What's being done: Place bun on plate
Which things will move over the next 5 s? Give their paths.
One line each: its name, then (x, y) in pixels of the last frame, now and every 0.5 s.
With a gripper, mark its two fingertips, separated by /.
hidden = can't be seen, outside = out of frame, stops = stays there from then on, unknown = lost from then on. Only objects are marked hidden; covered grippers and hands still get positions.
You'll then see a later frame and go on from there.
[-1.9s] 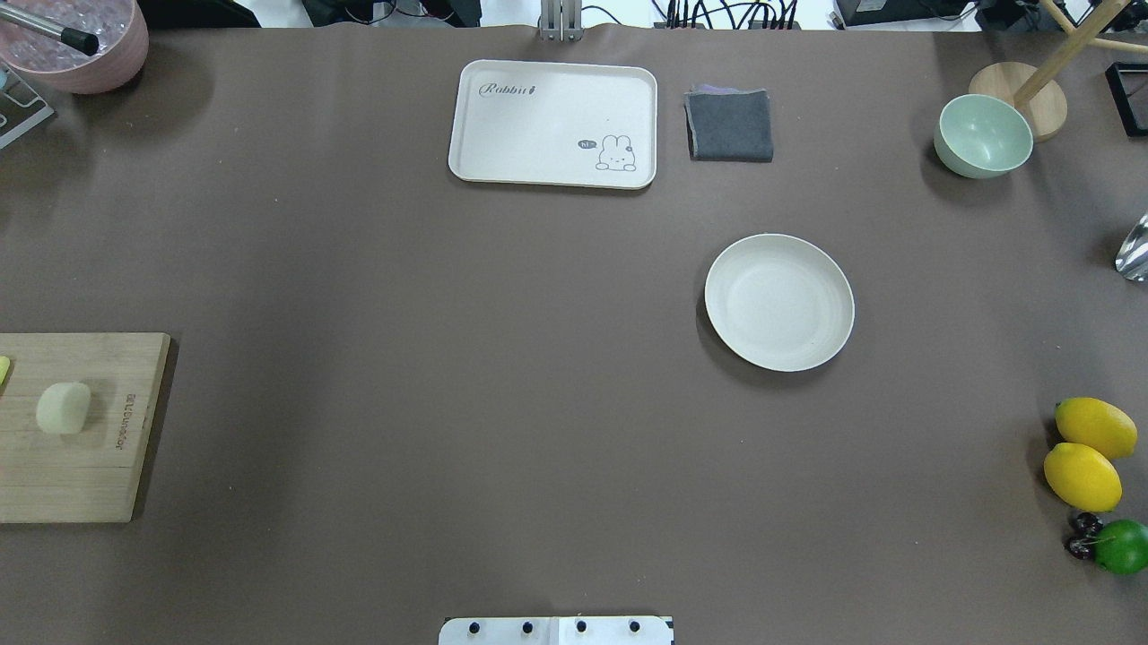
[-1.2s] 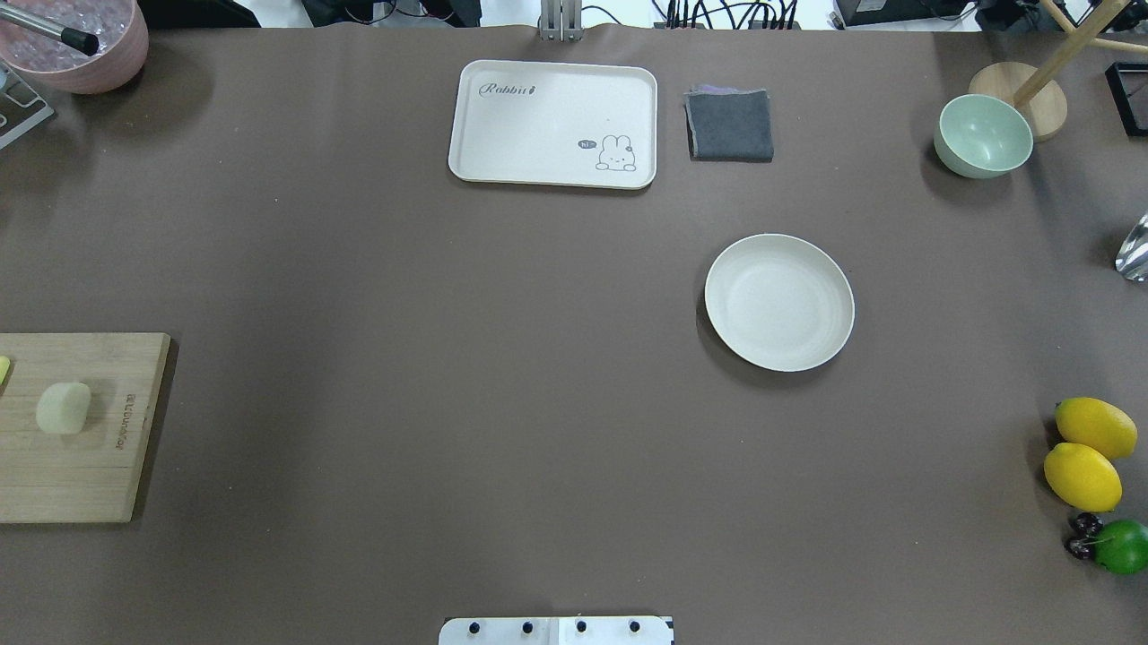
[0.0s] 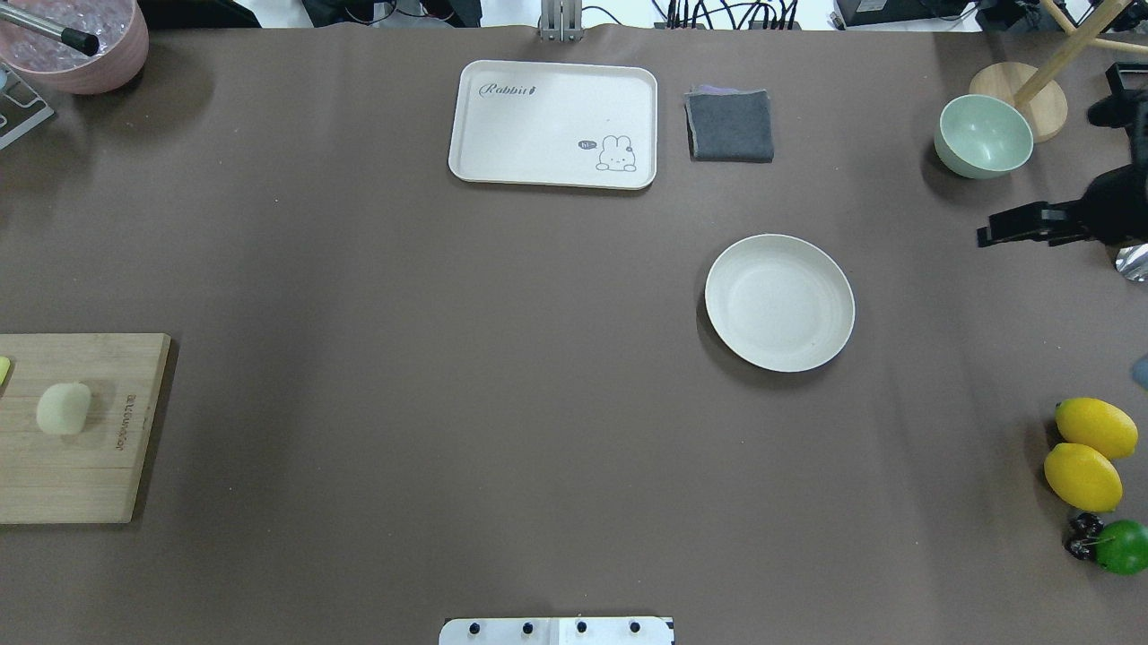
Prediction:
round white plate: (778, 303) (778, 303) (778, 303) (773, 302) (743, 304) (665, 322) (587, 341) (520, 357) stops
robot's left gripper: outside outside outside outside outside outside outside outside outside outside/(13, 290) (10, 353)/(72, 363)
robot's right gripper: (931, 243)/(996, 243) (848, 282)/(907, 282) (835, 295)/(880, 298) (829, 302)/(839, 303) (817, 298)/(820, 299) (731, 306)/(734, 307) (615, 353)/(617, 354) (586, 365)/(593, 367) (608, 295)/(669, 315) (766, 216)/(842, 227) (945, 224)/(1024, 220)

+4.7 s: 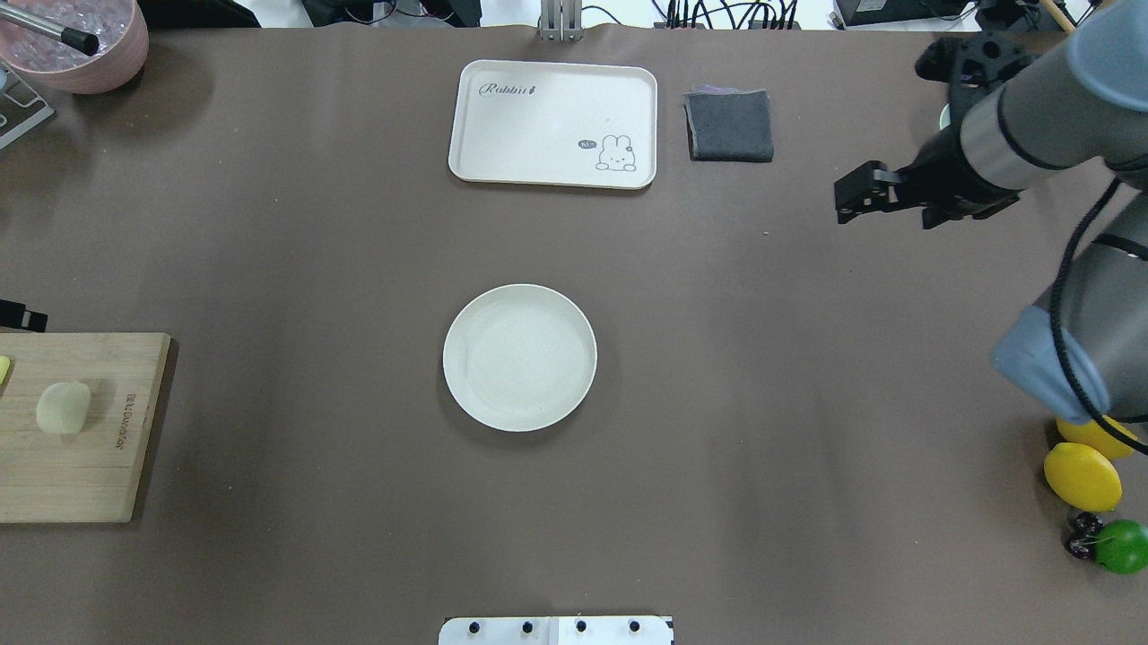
pale steamed bun: (63, 407) (63, 407) (63, 407) (63, 407) (78, 407) (190, 362) (371, 329) (485, 341) (519, 348) stops
robot's left gripper: outside/(38, 320) (19, 364)/(80, 375) (45, 382)/(97, 395) (56, 397)/(79, 403) (85, 386)/(103, 392) (235, 322)/(253, 324) (433, 318)/(452, 317) (504, 325)/(524, 323) (506, 346)/(539, 344) (488, 331)/(553, 327) (350, 252)/(422, 256)
robot's right gripper: (833, 215)/(911, 220) (967, 224)/(1047, 219) (975, 223)/(1055, 218) (975, 223)/(1054, 218) (974, 223)/(1054, 218) (982, 225)/(1062, 221) (1014, 239)/(1095, 235) (1122, 270)/outside outside outside outside

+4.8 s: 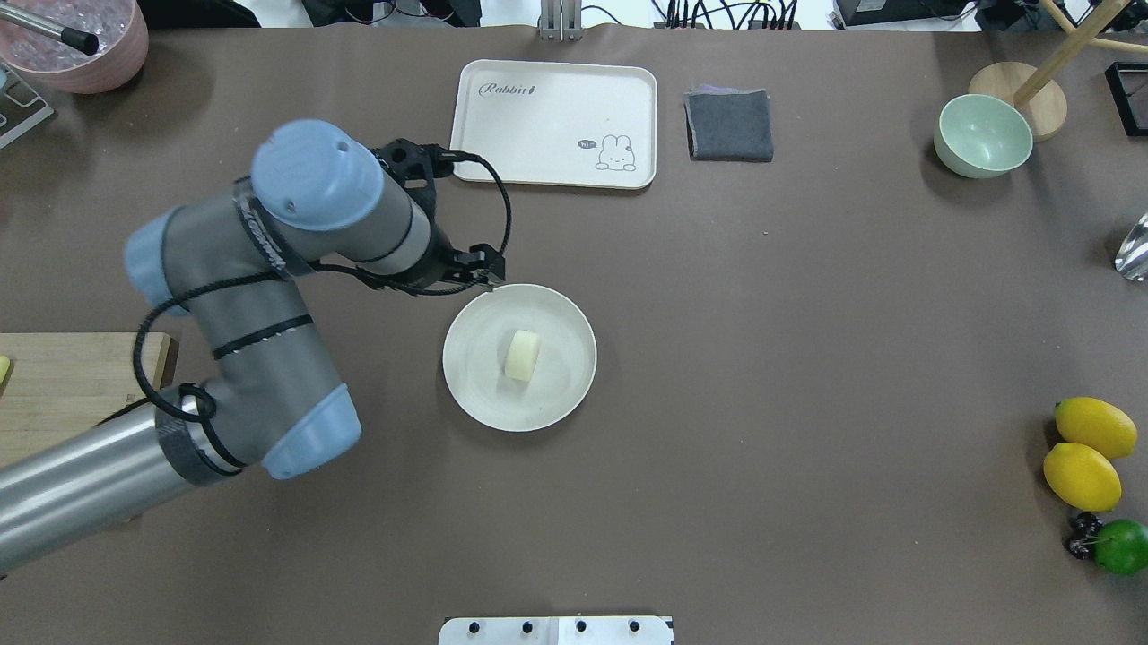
robot's left gripper: (426, 291)/(494, 289) (196, 177)/(275, 193) outside outside outside outside outside outside outside stops

